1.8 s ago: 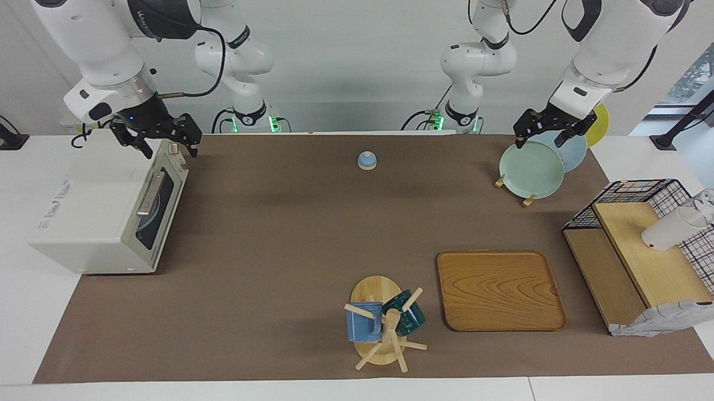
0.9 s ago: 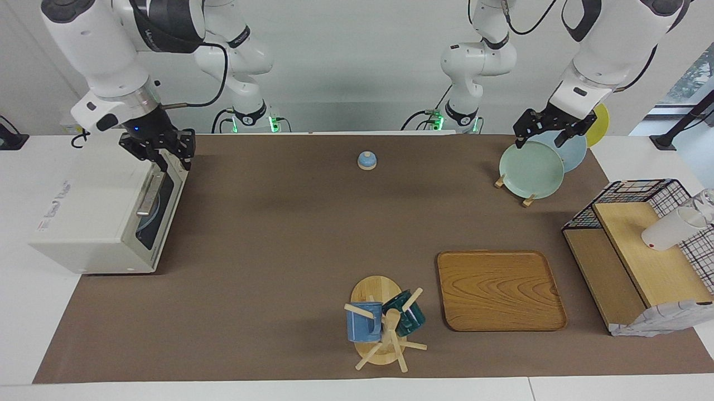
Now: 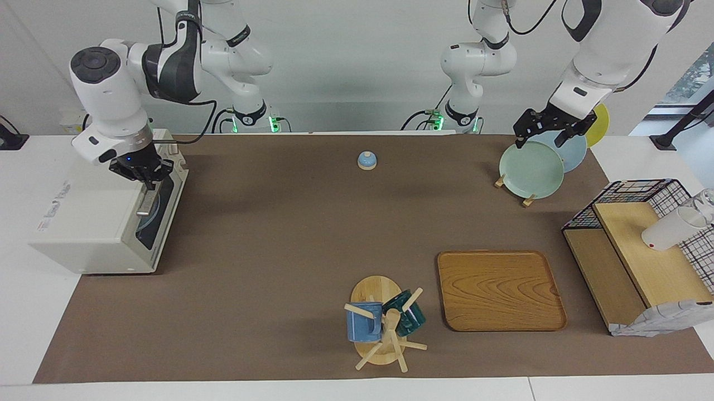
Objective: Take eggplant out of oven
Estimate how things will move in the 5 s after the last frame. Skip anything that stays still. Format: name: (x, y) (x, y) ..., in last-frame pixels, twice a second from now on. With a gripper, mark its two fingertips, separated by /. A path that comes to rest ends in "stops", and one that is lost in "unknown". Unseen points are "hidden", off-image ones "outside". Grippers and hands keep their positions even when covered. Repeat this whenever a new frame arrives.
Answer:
toaster oven door: (157, 209) (158, 209) (163, 209) (170, 210) (183, 215) (193, 223) stops
light blue plate: (138, 209) (138, 209) (138, 209) (140, 209) (149, 209) (156, 210) (160, 211) (160, 211) (159, 211) (160, 215) (200, 223)
dark purple eggplant: hidden hidden hidden hidden (142, 208) (151, 209) (156, 209) (156, 209) (156, 210) (156, 215) (192, 221)
robot's right gripper: (151, 187)/(151, 187) (153, 189)/(153, 189) (159, 191)/(159, 191) (188, 200)/(188, 200) (215, 219)/(215, 219) (225, 230)/(226, 230) (245, 225)/(247, 225) (185, 211)/(204, 212) (187, 213)/(203, 214) (188, 214)/(190, 214) (235, 211)/(236, 211)

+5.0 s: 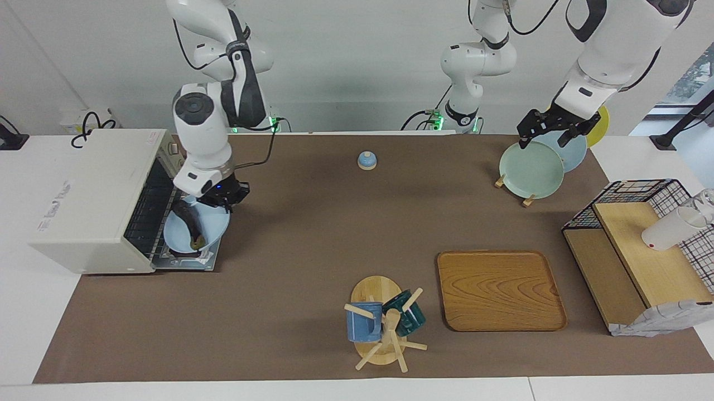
toaster oven door: (195, 225) (195, 225) (195, 225) (195, 225) (195, 225) (195, 225) (195, 225) (195, 225) (194, 223) (176, 214) (161, 209)
light blue plate: (196, 224) (287, 206) (359, 203) (364, 213) stops
dark purple eggplant: (189, 222) (278, 207) (352, 205) (365, 209) stops
robot's left gripper: (526, 145)/(562, 143) (533, 146)/(568, 143) (537, 153)/(572, 149) (534, 166)/(568, 163) (518, 174)/(549, 170) (466, 190)/(494, 181) (399, 201)/(424, 188) (369, 205)/(390, 192) (356, 215)/(376, 201) (356, 215)/(371, 204) (358, 214)/(366, 208)
robot's right gripper: (232, 211)/(233, 211) (317, 196)/(317, 196) (387, 196)/(388, 196) (393, 203)/(397, 202) (345, 210)/(349, 210) (263, 222)/(263, 222) (242, 225)/(242, 225) (228, 227)/(229, 227) (226, 227)/(227, 227) (198, 211)/(198, 211) (146, 197)/(147, 197)

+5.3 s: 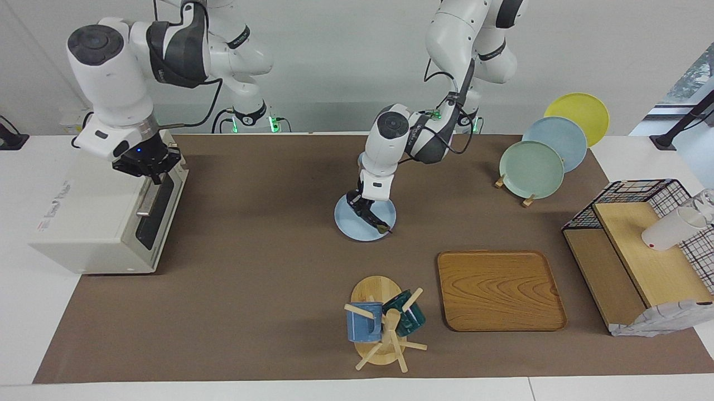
dark purple eggplant: (367, 213) (435, 238) (490, 274) (506, 291) stops
robot's left gripper: (359, 217)/(367, 211) (421, 237)/(430, 232) (487, 268)/(498, 265) (499, 285)/(510, 284) (494, 285)/(513, 283) (513, 266)/(545, 262) (529, 193)/(564, 190) (517, 157)/(550, 155) (521, 139)/(554, 136) (524, 144)/(558, 141) (531, 143)/(567, 139)
robot's right gripper: (157, 181)/(157, 181) (185, 180)/(192, 180) (159, 179)/(198, 175) (159, 175)/(200, 170) (157, 157)/(198, 153) (157, 157)/(198, 153) (150, 154)/(192, 150) stops

